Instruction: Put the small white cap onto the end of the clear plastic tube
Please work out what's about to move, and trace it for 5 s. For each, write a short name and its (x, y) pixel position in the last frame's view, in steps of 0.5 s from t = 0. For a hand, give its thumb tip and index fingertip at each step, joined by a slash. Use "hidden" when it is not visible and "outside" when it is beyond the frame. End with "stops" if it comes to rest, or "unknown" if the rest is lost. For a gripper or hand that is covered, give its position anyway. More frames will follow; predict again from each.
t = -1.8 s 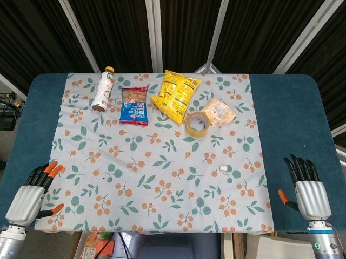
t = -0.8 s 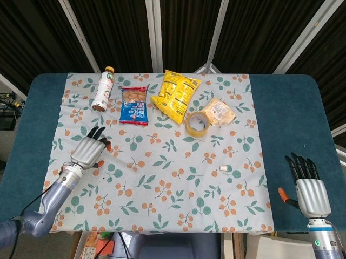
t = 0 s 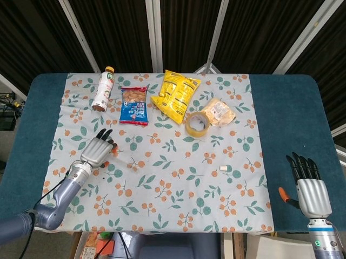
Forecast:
clear plastic tube: (117, 160) (117, 160) (117, 160) (118, 160) (123, 158) (119, 154) (116, 145) (110, 140) (107, 139) stops
left robot hand: (108, 162)/(114, 152) (113, 162)/(117, 154) (115, 163)/(119, 156) (116, 162)/(119, 157) (118, 161)/(119, 155) (117, 158)/(118, 151) (112, 148)/(112, 141) (106, 144)/(105, 138) (103, 143)/(102, 136) stops
right robot hand: (280, 188)/(287, 155) (280, 187)/(287, 155) (280, 187)/(287, 155) (279, 187)/(287, 154) (279, 187)/(286, 155) (278, 186)/(285, 154) (258, 180)/(259, 148) (229, 180)/(225, 152) (223, 175)/(219, 158) (223, 173)/(220, 160) (224, 172)/(223, 162)

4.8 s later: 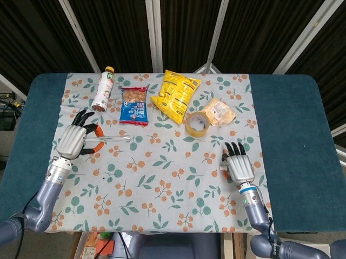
clear plastic tube: (106, 139) (105, 138) (106, 138) (108, 139) (123, 135) (142, 131) (148, 131) (152, 129) (151, 129) (151, 131) (154, 132)
small white cap: (223, 168) (223, 168) (224, 169) (222, 167) (220, 142) (214, 125) (202, 121) hidden hidden hidden hidden
left robot hand: (103, 142)/(102, 137) (102, 141)/(100, 135) (103, 141)/(101, 135) (104, 142)/(103, 136) (121, 140)/(119, 133) (138, 135)/(136, 129) (145, 135)/(143, 129) (150, 134)/(147, 128) (148, 135)/(145, 129) (149, 136)/(146, 130) (150, 138)/(148, 132)
right robot hand: (224, 172)/(223, 161) (224, 172)/(224, 164) (225, 172)/(227, 166) (224, 170)/(224, 164) (221, 145)/(221, 139) (217, 128)/(215, 121) (205, 124)/(202, 117) (197, 125)/(195, 119) (192, 127)/(190, 120) (190, 128)/(187, 121) (189, 130)/(187, 124)

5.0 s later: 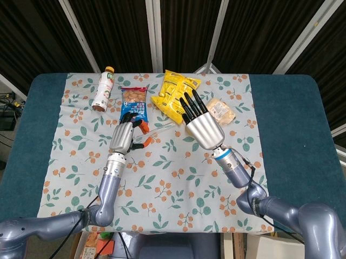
clear plastic tube: (154, 132) (155, 132) (157, 133) (158, 135) (159, 135) (159, 135) (160, 135) (161, 135) (162, 134) (162, 134) (157, 136)
left robot hand: (150, 138)/(148, 132) (152, 138)/(149, 132) (153, 139)/(150, 133) (154, 141)/(151, 135) (155, 141)/(152, 135) (156, 141)/(153, 135) (157, 140)/(154, 135) (158, 140)/(155, 134) (159, 140)/(156, 133) (159, 140)/(156, 133) (154, 141)/(151, 135)
right robot hand: (189, 130)/(187, 124) (188, 130)/(186, 124) (186, 131)/(184, 125) (185, 131)/(183, 125) (185, 131)/(182, 125) (184, 131)/(182, 125) (184, 131)/(181, 125) (184, 131)/(180, 125) (184, 132)/(176, 120) (187, 133)/(173, 110) (198, 132)/(182, 103)

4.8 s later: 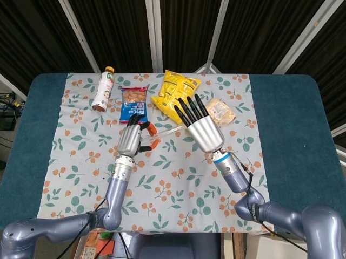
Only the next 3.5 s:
clear plastic tube: (161, 134) (151, 139) (147, 149) (142, 156) (139, 158) (138, 156) stops
small white cap: (183, 127) (173, 132) (169, 145) (165, 153) (162, 156) (161, 156) stops
left robot hand: (158, 140)/(155, 133) (148, 144)/(145, 137) (143, 154)/(141, 147) (139, 159)/(138, 154) (136, 161)/(135, 155) (129, 161)/(129, 146) (111, 162)/(110, 133) (72, 173)/(64, 134)
right robot hand: (191, 134)/(175, 106) (209, 128)/(194, 99) (214, 128)/(199, 97) (215, 129)/(200, 98) (215, 131)/(200, 99) (223, 133)/(211, 103) (243, 143)/(239, 114) (282, 170)/(291, 137)

